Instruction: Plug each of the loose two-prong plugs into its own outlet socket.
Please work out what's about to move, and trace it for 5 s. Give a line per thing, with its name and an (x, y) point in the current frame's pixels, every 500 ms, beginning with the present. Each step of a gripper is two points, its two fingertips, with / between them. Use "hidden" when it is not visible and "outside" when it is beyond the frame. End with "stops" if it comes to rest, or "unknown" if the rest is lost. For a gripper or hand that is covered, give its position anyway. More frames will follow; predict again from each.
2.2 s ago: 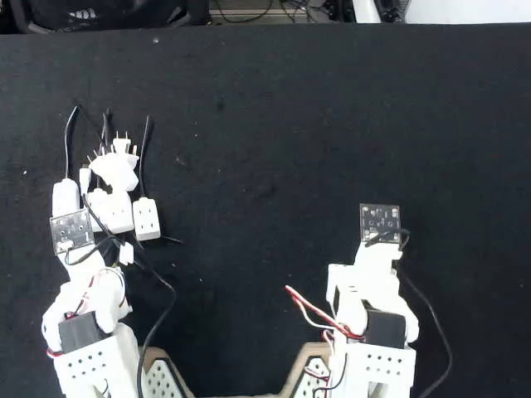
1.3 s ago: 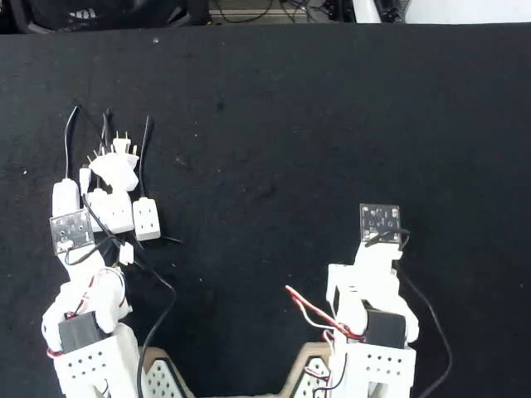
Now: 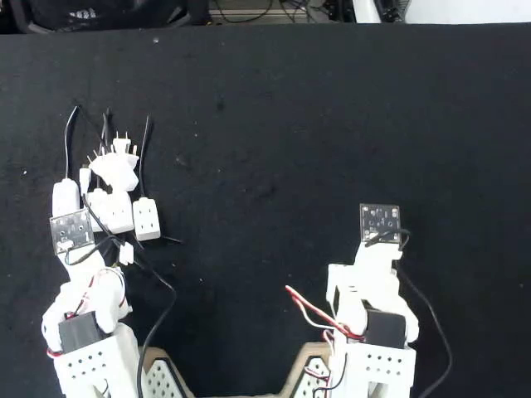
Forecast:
white outlet socket with black cord: (146, 218) (146, 218) (146, 218) (146, 218) (146, 218) (146, 218) (146, 218) (146, 218) (146, 218) (173, 222) (198, 230)
left gripper: (83, 236)/(90, 234) (90, 234)/(96, 232) (47, 228)/(55, 224) (27, 204)/(55, 192) (65, 206)/(105, 199) (71, 208)/(112, 207) (94, 201)/(133, 201) (123, 187)/(158, 190) (134, 184)/(150, 186) (176, 185)/(183, 187) (211, 191)/(218, 194)
right gripper: (350, 259)/(358, 259) (350, 259)/(358, 259) (347, 222)/(368, 222) (349, 189)/(381, 182) (321, 165)/(354, 159) (275, 191)/(305, 180) (255, 206)/(283, 193) (255, 207)/(283, 193) (255, 207)/(282, 193) (266, 203)/(294, 191) (274, 198)/(302, 188)

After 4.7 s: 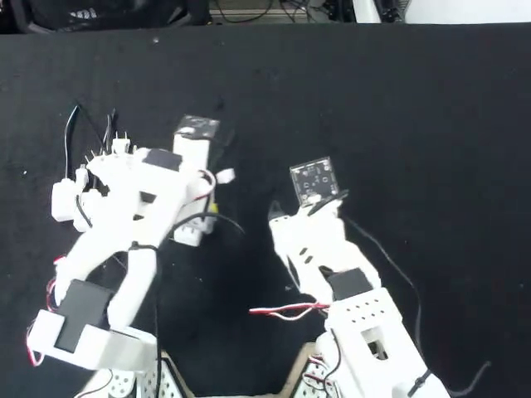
white outlet socket with black cord: (191, 224) (203, 235) (171, 236) (171, 252) (180, 261) (180, 261) (180, 261) (180, 261) (180, 261) (180, 261) (194, 264)
left gripper: (202, 186)/(208, 188) (217, 194)/(224, 197) (179, 195)/(186, 197) (174, 207)/(192, 215) (162, 211)/(190, 221) (137, 206)/(166, 212) (136, 206)/(153, 210) (136, 206)/(157, 211) (137, 206)/(163, 212) (138, 209)/(153, 213) (161, 222)/(168, 224)

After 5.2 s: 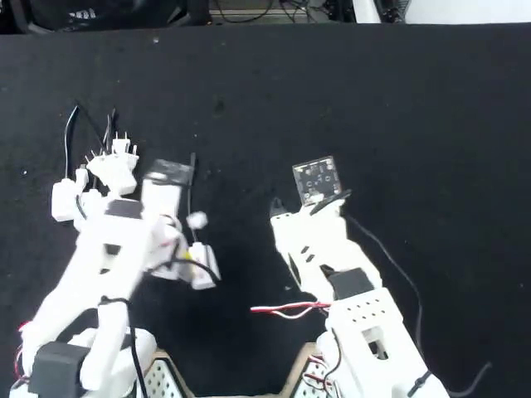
white outlet socket with black cord: (203, 266) (229, 252) (234, 248) stops
white two-prong plug with black cord: (81, 180) (81, 180) (81, 180) (77, 178) (73, 176) (69, 175) (68, 175) (67, 175) (67, 175) (63, 179) (38, 164)
white outlet socket with black cord: (66, 200) (66, 200) (66, 200) (57, 197) (46, 194) (39, 192) stops
white outlet socket with black cord: (89, 211) (89, 211) (89, 211) (80, 209) (69, 208) (63, 206) stops
white outlet socket with black cord: (112, 212) (112, 212) (112, 212) (104, 210) (93, 207) stops
left gripper: (176, 229)/(183, 231) (197, 224)/(204, 227) (197, 218)/(207, 223) (153, 204)/(168, 205) (97, 187)/(118, 184) (58, 177)/(84, 171) (46, 176)/(74, 171) (37, 195)/(64, 191) (40, 205)/(59, 201) (28, 200)/(38, 196) (7, 178)/(10, 174)
right gripper: (275, 197)/(304, 187) (312, 187)/(339, 187) (312, 187)/(339, 187) (312, 187)/(339, 187) (312, 187)/(339, 187) (306, 189)/(332, 188) (290, 194)/(315, 190) (283, 197)/(308, 192) stops

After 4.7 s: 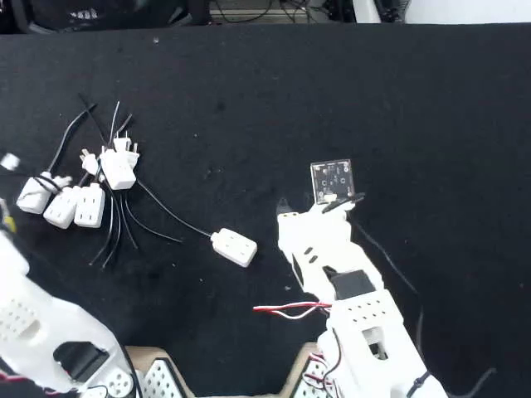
white two-prong plug with black cord: (60, 182) (23, 153) (217, 197) (237, 199) (257, 202) (274, 205) (274, 205) hidden hidden hidden hidden
left gripper: (18, 197)/(24, 193) (0, 166)/(0, 161) (160, 197)/(167, 201) (177, 203)/(189, 209) (194, 209)/(211, 217) (202, 212)/(225, 221) (173, 204)/(204, 208) (161, 202)/(196, 205) stops
right gripper: (283, 197)/(308, 192) (287, 196)/(312, 191) (305, 192)/(330, 189) (309, 190)/(334, 190) (314, 189)/(339, 191) (311, 189)/(336, 192) (283, 195)/(309, 192) (269, 201)/(298, 196) (267, 207)/(293, 199) (267, 213)/(287, 198) (267, 217)/(280, 199)

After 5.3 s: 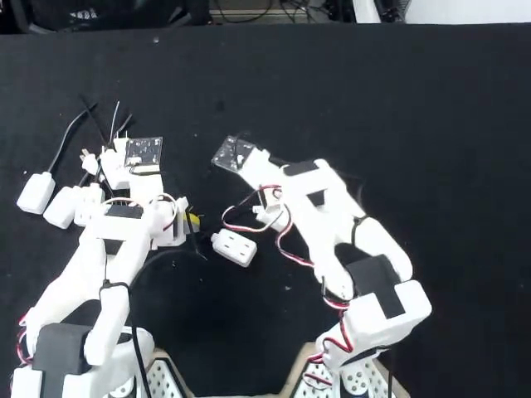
white two-prong plug with black cord: (270, 212) (330, 207) (346, 222) (343, 238) (343, 238) (296, 283) (296, 283) (296, 283) (296, 283) (346, 249) (334, 248)
right gripper: (265, 212)/(272, 204) (323, 205)/(329, 198) (339, 220)/(345, 212) (328, 218)/(337, 212) (338, 226)/(345, 218) (280, 250)/(288, 243) (292, 250)/(309, 232) (291, 264)/(303, 250) (291, 278)/(298, 268) (339, 232)/(347, 228) (339, 218)/(350, 211)

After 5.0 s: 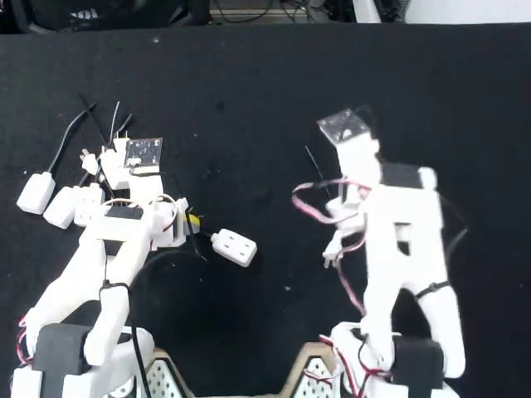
white two-prong plug with black cord: (334, 248) (334, 248) (329, 248) (323, 248) (319, 247) (320, 248) hidden hidden hidden (310, 235) (314, 224)
right gripper: (339, 218)/(350, 211) (343, 233)/(355, 210) (333, 241)/(339, 213) (325, 246)/(324, 216) (320, 251)/(314, 221) (323, 261)/(311, 232) (325, 263)/(313, 243) (321, 253)/(316, 241) (317, 239)/(319, 228) (309, 236)/(317, 227) (313, 226)/(322, 217)

